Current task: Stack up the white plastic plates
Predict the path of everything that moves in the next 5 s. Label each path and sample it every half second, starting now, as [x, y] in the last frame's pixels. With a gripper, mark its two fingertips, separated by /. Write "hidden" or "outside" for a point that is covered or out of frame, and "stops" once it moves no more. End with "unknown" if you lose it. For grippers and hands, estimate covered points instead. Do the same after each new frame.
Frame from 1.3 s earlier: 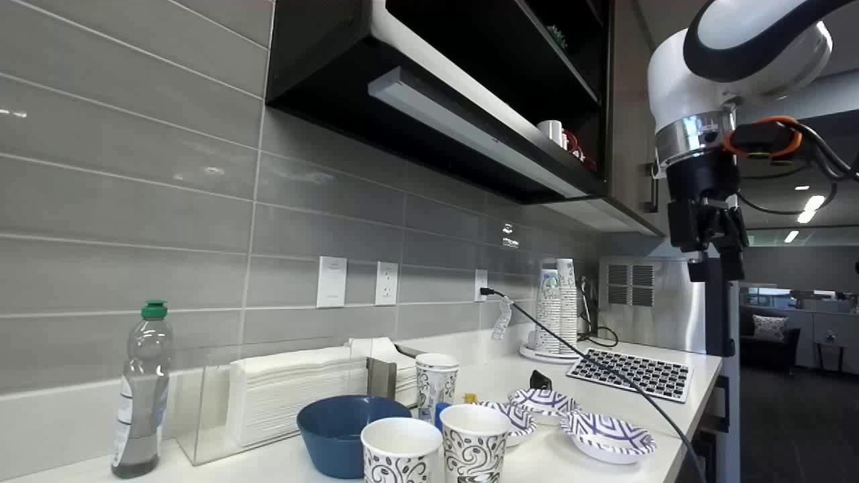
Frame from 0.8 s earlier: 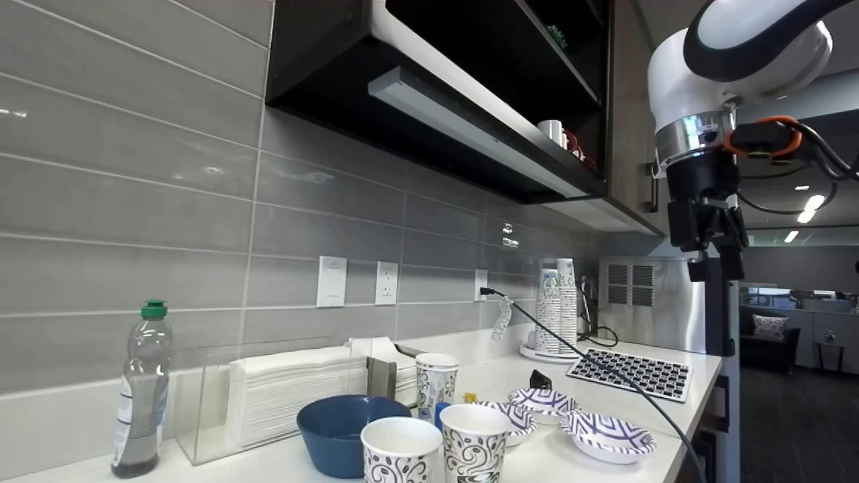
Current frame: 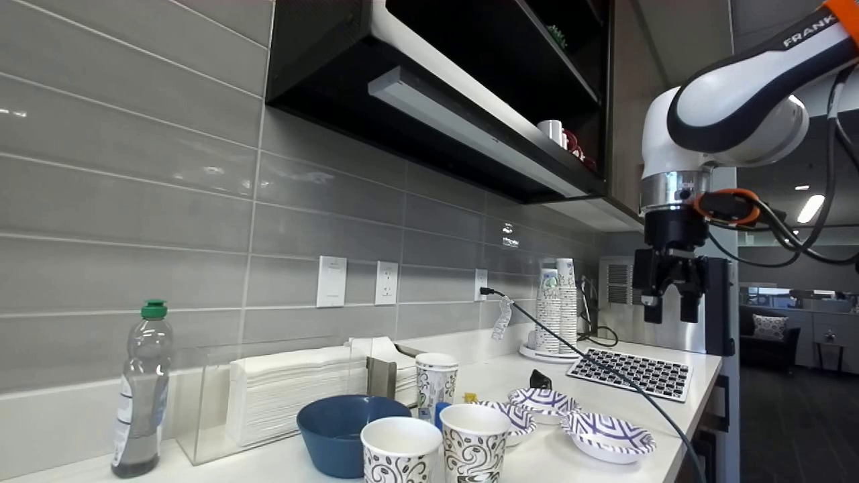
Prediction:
white bowl-shaped plate with purple pattern: [609, 437] [609, 437] [609, 437] [609, 437] [609, 437] [609, 437] [609, 436] [608, 434] [607, 431] [604, 409] [577, 370]
gripper: [688, 321]/[654, 323] [663, 372]/[629, 374] [662, 375]/[628, 376] [674, 393]/[637, 390] [666, 413]/[625, 407] [658, 428]/[619, 422] [646, 435]/[629, 432] [638, 430]/[636, 430] [635, 420]/[634, 419] [632, 393]/[631, 392] [606, 359]/[605, 358]

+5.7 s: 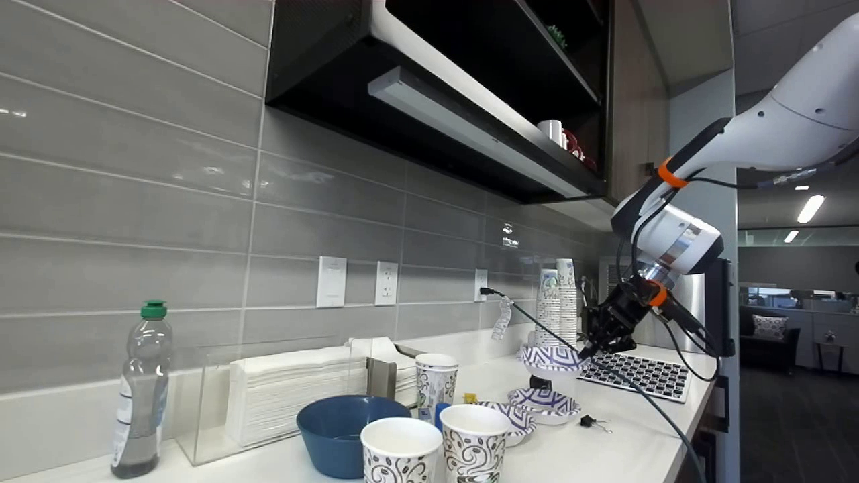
white bowl-shaped plate with purple pattern: [552, 364] [546, 378] [540, 392] [537, 400] [537, 400] [537, 399] [538, 399] [537, 400] [537, 390] [542, 370] [534, 372]
white bowl-shaped plate with purple pattern: [542, 405] [541, 405] [539, 404] [538, 404] [538, 404] [538, 404] [538, 404] [537, 404] [536, 398] [539, 380] [533, 382]
gripper: [585, 361]/[584, 360] [579, 380]/[578, 379] [569, 393]/[567, 391] [580, 400]/[561, 386] [588, 402]/[556, 378] [582, 406]/[557, 388] [574, 406]/[566, 400] [569, 403]/[568, 402] [566, 393]/[565, 392] [572, 376]/[571, 376] [567, 378]/[566, 377]

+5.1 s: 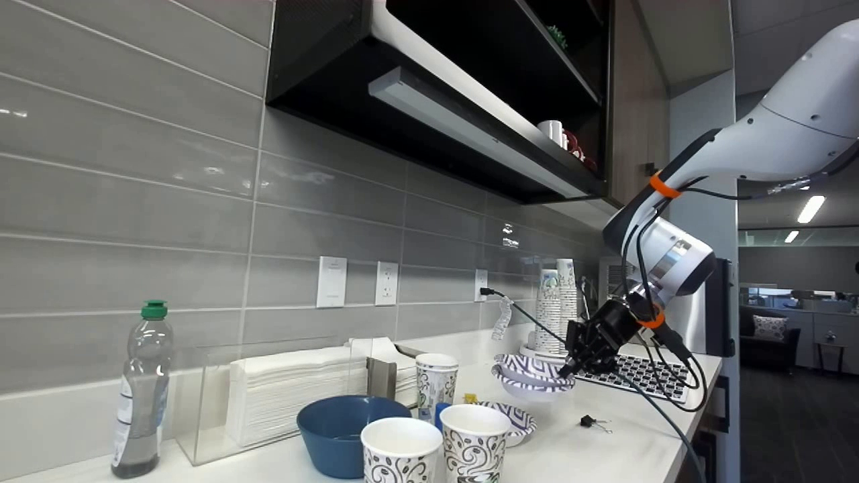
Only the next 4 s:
white bowl-shaped plate with purple pattern: [533, 373] [518, 386] [513, 393] [509, 398] [505, 406] [509, 413] [522, 416] stops
white bowl-shaped plate with purple pattern: [532, 382] [517, 396] [512, 402] [507, 407] [504, 413] [509, 418] [522, 420] stops
white bowl-shaped plate with purple pattern: [498, 424] [498, 424] [498, 424] [498, 424] [499, 424] [508, 424] [522, 423] stops
gripper: [565, 380]/[564, 379] [549, 393]/[548, 392] [546, 398]/[545, 397] [540, 402]/[538, 401] [536, 409]/[535, 408] [542, 414]/[541, 413] [559, 414]/[553, 410] [575, 395]/[553, 381] [585, 373]/[556, 362]

